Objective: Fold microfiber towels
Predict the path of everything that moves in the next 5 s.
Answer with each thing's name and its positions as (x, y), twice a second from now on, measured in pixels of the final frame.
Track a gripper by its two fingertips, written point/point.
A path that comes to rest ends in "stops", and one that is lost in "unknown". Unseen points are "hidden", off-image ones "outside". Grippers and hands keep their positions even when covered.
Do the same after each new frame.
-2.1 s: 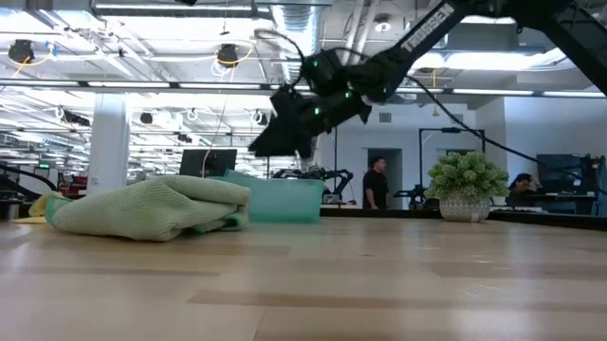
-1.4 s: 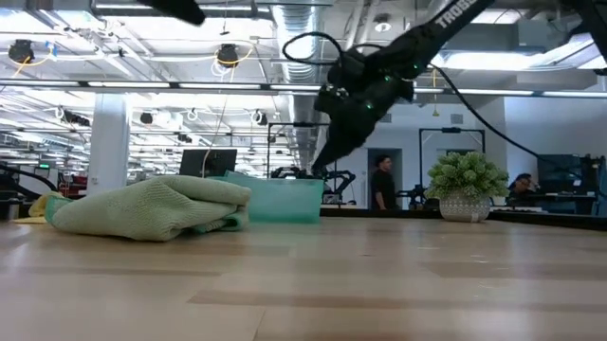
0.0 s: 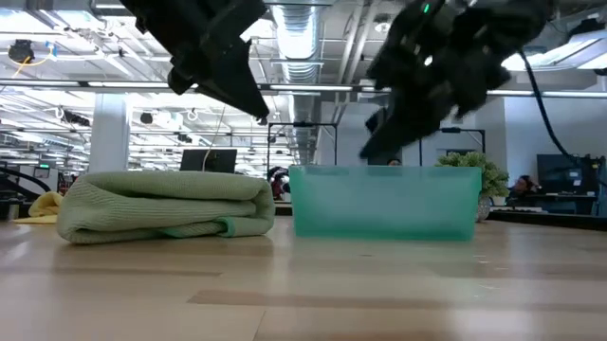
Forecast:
green microfiber towel: (166, 207) (166, 207) (166, 207) (166, 207) (166, 207) (166, 207) (166, 207) (166, 207) (166, 207) (170, 207) (241, 169)
translucent teal plastic bin: (384, 202) (384, 202) (384, 202) (384, 202) (384, 202) (352, 202) stops
robot's left gripper: (268, 116)/(268, 116) (277, 134)/(277, 134) (288, 146)/(288, 146) (257, 74)/(257, 74) (260, 46)/(261, 43) (260, 46)/(262, 42) (294, 88)/(296, 84) (118, 129)/(122, 134) (95, 180)/(111, 181) (126, 208)/(129, 207) outside
robot's right gripper: (362, 155)/(360, 156) (343, 178)/(343, 178) (351, 200)/(350, 200) (428, 78)/(427, 80) (427, 177)/(426, 177) (343, 173)/(343, 173) (444, 176)/(442, 176) (408, 157)/(407, 156) (403, 162)/(402, 161) (406, 163)/(405, 163) (420, 136)/(420, 136)

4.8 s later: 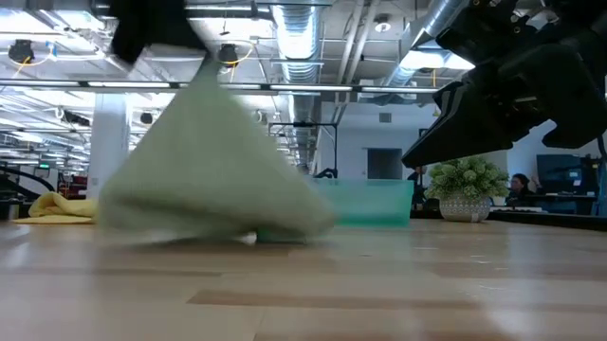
green microfiber towel: (211, 176) (287, 159) (339, 147) (375, 170) (369, 172) (361, 172) (364, 159) (366, 145) (298, 184) (304, 162) (313, 191)
robot's left gripper: (224, 60)/(224, 60) outside outside outside outside outside outside outside outside outside outside
robot's right gripper: (408, 163)/(407, 162) (437, 118)/(435, 118) (477, 177)/(468, 177) outside/(600, 213) (510, 183)/(490, 184) (600, 261)/(541, 260) (454, 121)/(452, 121) outside (443, 96)/(442, 96) outside outside

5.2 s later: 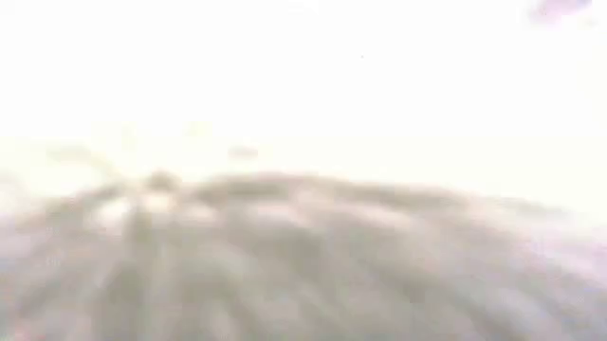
green microfiber towel: (303, 227) (298, 236) (292, 245) (292, 247) (325, 219) (338, 191) (333, 187) (334, 190) (336, 193) (343, 198) (353, 205)
robot's left gripper: outside (252, 91)/(252, 91) (249, 86)/(249, 86) (250, 86)/(250, 86) (243, 78)/(243, 78) (231, 81)/(231, 81) (227, 115)/(227, 115) (262, 109)/(262, 109) (239, 76)/(239, 76) (211, 97)/(211, 97) (212, 153)/(212, 153)
robot's right gripper: (453, 62)/(453, 63) (462, 172)/(458, 167) (429, 200)/(423, 196) (429, 217)/(429, 217) (441, 158)/(440, 158) (454, 145)/(454, 145) (524, 161)/(523, 160) (602, 205)/(600, 205) (465, 131)/(465, 131) (489, 150)/(488, 150) (547, 154)/(545, 153)

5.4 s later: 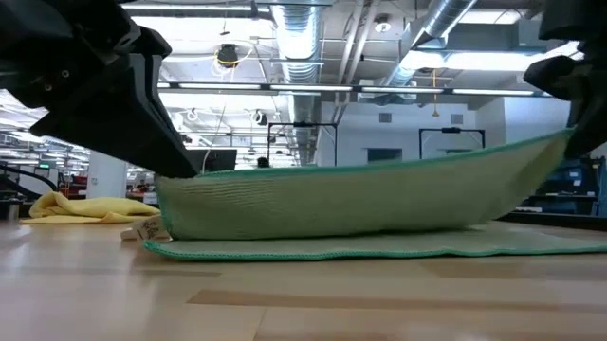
green microfiber towel: (360, 210) (354, 195) (340, 190) (339, 197) (355, 213) (365, 216) (365, 225) (365, 235) (365, 237) (366, 237) (372, 239)
robot's left gripper: (192, 176)/(192, 176) (230, 90)/(230, 90) (226, 69)/(226, 69) (216, 101)/(216, 101) (207, 161)/(207, 161) (187, 149)/(187, 149) (190, 166)/(190, 166) (167, 249)/(167, 249) (200, 197)/(197, 204) (219, 163)/(219, 171) (178, 239)/(178, 239)
robot's right gripper: (573, 156)/(572, 156) (579, 211)/(577, 211) (470, 148)/(470, 147) (461, 167)/(461, 167) (532, 204)/(530, 203) (595, 221)/(593, 220) (600, 224)/(597, 223) outside outside outside outside

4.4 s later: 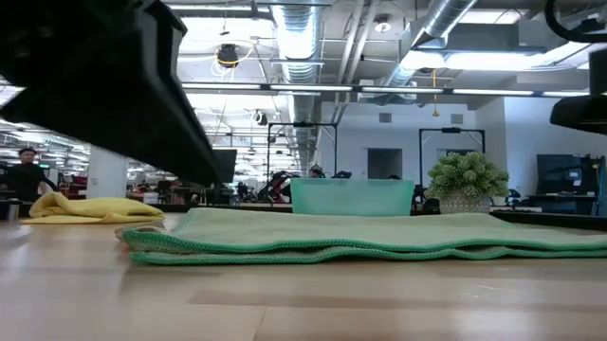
green microfiber towel: (365, 237) (370, 239) (383, 242) (395, 245) (403, 247) (408, 254) (408, 254) (401, 253) (407, 258) stops
robot's left gripper: (216, 170)/(213, 179) (176, 240)/(176, 242) (216, 196)/(216, 196) (206, 266)/(206, 266) (238, 138)/(238, 138) (236, 235)/(236, 235) (247, 182)/(247, 182) (229, 162)/(229, 162) (230, 236)/(230, 236) (291, 79)/(291, 79) (289, 177)/(289, 177)
robot's right gripper: outside outside outside outside outside (515, 177)/(502, 178) (537, 224)/(527, 221) (491, 232)/(487, 228) (558, 249)/(545, 245) (473, 191)/(467, 190) outside

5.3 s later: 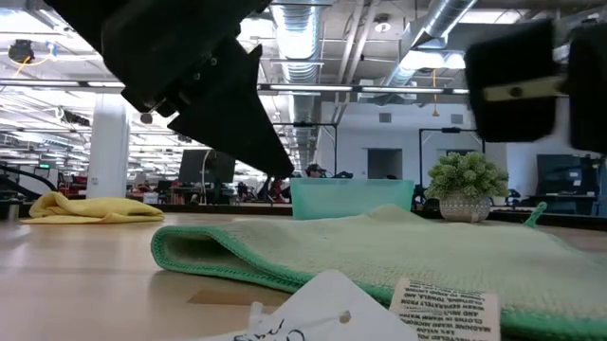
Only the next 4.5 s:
green microfiber towel: (408, 260) (408, 260) (408, 260) (409, 258) (416, 258) (417, 258) (411, 260) (398, 265) (371, 270) (360, 272)
robot's left gripper: (289, 172)/(289, 172) (289, 174)/(289, 174) (293, 171)/(293, 171) (293, 173)/(293, 173) (289, 183)/(289, 183) (237, 265)/(237, 265) (234, 257)/(234, 257) (240, 273)/(240, 273) (196, 276)/(196, 276) (252, 224)/(252, 224)
robot's right gripper: outside outside outside outside outside outside outside outside/(578, 168) (537, 238)/(528, 239) (497, 227)/(495, 227)

